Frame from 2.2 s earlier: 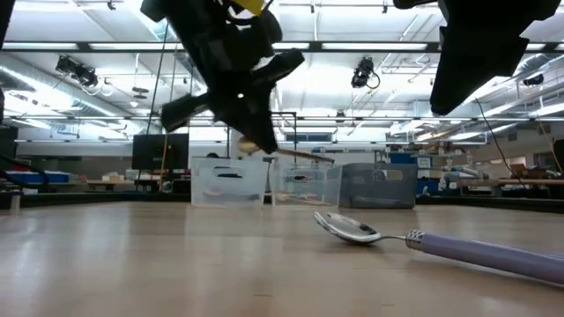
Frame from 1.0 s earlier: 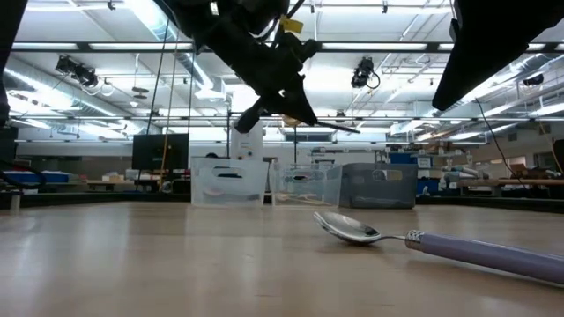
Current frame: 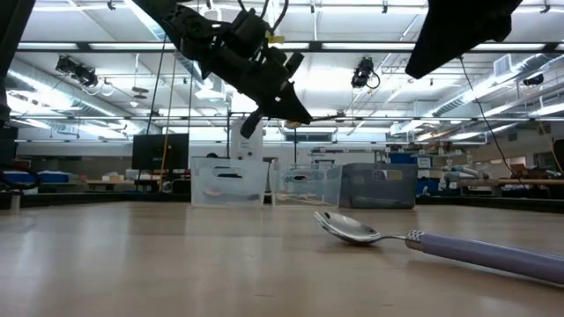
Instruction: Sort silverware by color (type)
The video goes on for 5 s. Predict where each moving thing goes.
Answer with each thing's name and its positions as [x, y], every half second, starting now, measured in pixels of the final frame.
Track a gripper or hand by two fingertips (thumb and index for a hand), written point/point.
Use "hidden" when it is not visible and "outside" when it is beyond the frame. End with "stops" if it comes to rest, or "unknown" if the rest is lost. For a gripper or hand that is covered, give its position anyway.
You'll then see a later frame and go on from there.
wooden spoon: [312, 120] [305, 114] [305, 118] [312, 141] [311, 158] [310, 162] [306, 171] [302, 180] [301, 191] [300, 195] [300, 195]
human hand: outside outside outside outside outside outside outside [337, 42]/[163, 51] [313, 31]/[161, 31] outside outside
robot's left gripper: [311, 119]/[310, 121] [304, 114]/[303, 116] [305, 127]/[304, 129] [312, 139]/[311, 141] [309, 162]/[308, 163] [307, 160]/[306, 161] [305, 174]/[304, 174] [301, 178]/[299, 179] [301, 179]/[295, 182] [301, 162]/[296, 165] [307, 135]/[301, 138]
robot's right gripper: [410, 76]/[414, 79] [401, 78]/[405, 80] [397, 79]/[402, 82] [398, 82]/[403, 85] [399, 83]/[404, 85] [398, 83]/[403, 86] [396, 82]/[401, 85] [395, 83]/[400, 85] [395, 83]/[400, 85] [398, 85]/[403, 87] [422, 57]/[426, 60]

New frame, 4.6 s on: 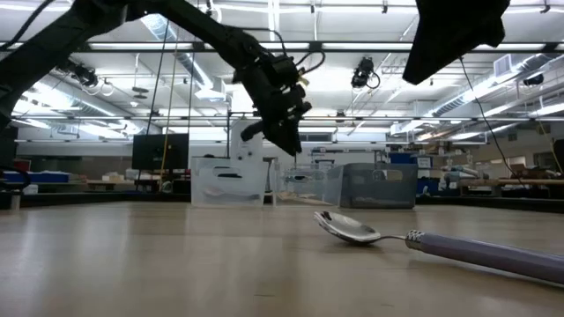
robot's left gripper: [301, 153]/[296, 156] [309, 135]/[302, 138] [305, 125]/[300, 124] [246, 120]/[246, 120] [134, 105]/[132, 104] [53, 113]/[51, 112] [90, 84]/[88, 83] [65, 97]/[62, 96] [40, 31]/[37, 30] [37, 25]/[34, 24] [43, 26]/[40, 26]
robot's right gripper: [407, 83]/[412, 86] [426, 59]/[429, 62] [472, 65]/[473, 68] [511, 44]/[511, 54] [513, 31]/[512, 43] [483, 49]/[483, 61] [436, 46]/[438, 61] [408, 52]/[411, 68] [369, 82]/[374, 95] [359, 107]/[365, 119] [368, 125]/[378, 134]

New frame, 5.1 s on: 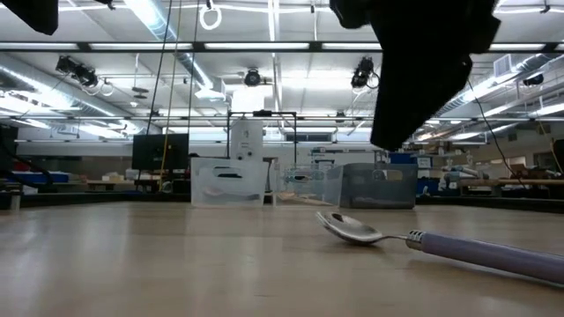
metal spoon with purple handle: [451, 247] [451, 247] [451, 247] [451, 247] [451, 246] [452, 225] [459, 177] [459, 84] [442, 32] [420, 5] [396, 2]
robot's left gripper: [49, 28]/[46, 27] [83, 42]/[81, 41] [79, 41]/[77, 41] [83, 44]/[80, 43] [82, 44]/[80, 43] [82, 43]/[80, 43] [81, 43]/[79, 42] [82, 43]/[80, 42] [82, 43]/[80, 42] [82, 42]/[80, 42] [108, 44]/[106, 44]
robot's right gripper: [380, 141]/[389, 147] [372, 146]/[383, 157] [368, 213]/[382, 204] [411, 220]/[423, 211] [426, 262]/[438, 252] [429, 262]/[434, 260] [438, 183]/[441, 183] [427, 95]/[429, 97] [415, 40]/[417, 43] [404, 10]/[405, 14] outside/[400, 2]

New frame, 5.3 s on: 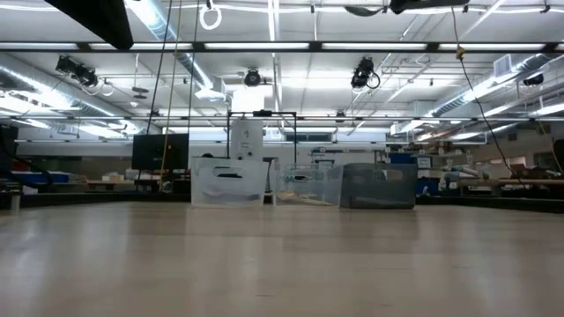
metal spoon with purple handle: [408, 6] [395, 36] [392, 64] [388, 91] [383, 118] [371, 135] [363, 159] [362, 164] [366, 173] [370, 181] [372, 188]
robot's left gripper: [128, 46]/[126, 46] [141, 97]/[139, 98] [142, 75]/[141, 75] [150, 90]/[149, 91] [159, 89]/[158, 88] [171, 84]/[170, 84] [175, 88]/[174, 88] stops
robot's right gripper: [395, 10]/[396, 14] [385, 39]/[387, 41] [384, 67]/[385, 69] [378, 94]/[380, 95] [377, 120]/[380, 121] [362, 134]/[365, 135] [355, 158]/[357, 159] [355, 162]/[357, 163] [363, 180]/[365, 181] [356, 178]/[359, 179] [360, 180]/[363, 182]

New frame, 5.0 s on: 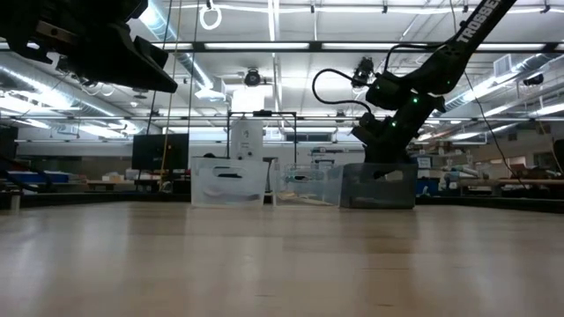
metal spoon with purple handle: [372, 188] [375, 200] stops
robot's left gripper: [175, 87]/[174, 87] [177, 79]/[177, 79] [173, 46]/[172, 45] [160, 14]/[160, 13] outside outside outside outside outside [133, 15]/[133, 15] [136, 30]/[136, 30]
robot's right gripper: [360, 180]/[363, 182] [358, 173]/[366, 178] [361, 106]/[366, 112] [399, 36]/[402, 45] outside/[423, 10] outside/[448, 0] outside outside/[470, 2] outside/[459, 11] [449, 16]/[444, 28] [438, 43]/[432, 54]

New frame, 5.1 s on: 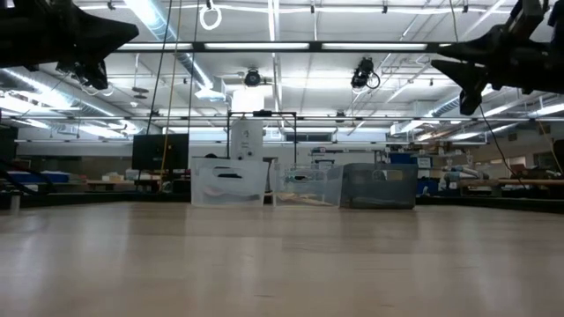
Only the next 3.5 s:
robot's left gripper: [136, 30]/[136, 30] [139, 60]/[139, 59] [139, 66]/[139, 66] stops
robot's right gripper: [434, 53]/[430, 64] [427, 80]/[425, 88] [425, 101]/[425, 106] stops

